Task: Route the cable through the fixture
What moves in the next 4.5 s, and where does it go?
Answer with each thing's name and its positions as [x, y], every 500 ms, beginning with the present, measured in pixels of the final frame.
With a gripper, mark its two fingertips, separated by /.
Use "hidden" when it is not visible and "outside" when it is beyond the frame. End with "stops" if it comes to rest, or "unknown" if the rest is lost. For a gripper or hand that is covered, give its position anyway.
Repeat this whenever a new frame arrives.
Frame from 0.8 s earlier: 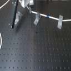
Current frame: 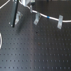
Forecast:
white cable with colored bands: [31, 10] [33, 8] [34, 6] [35, 6] [36, 6] [36, 6] [36, 7] [36, 7] [35, 8] [35, 8]
robot gripper: [31, 13]/[32, 12] [33, 11]/[34, 10] [35, 9]/[36, 8] [36, 9]/[37, 8] [37, 9]/[38, 9] [37, 10]/[39, 9] [36, 11]/[38, 11] [36, 11]/[38, 11] [35, 10]/[37, 10] [35, 11]/[36, 11]

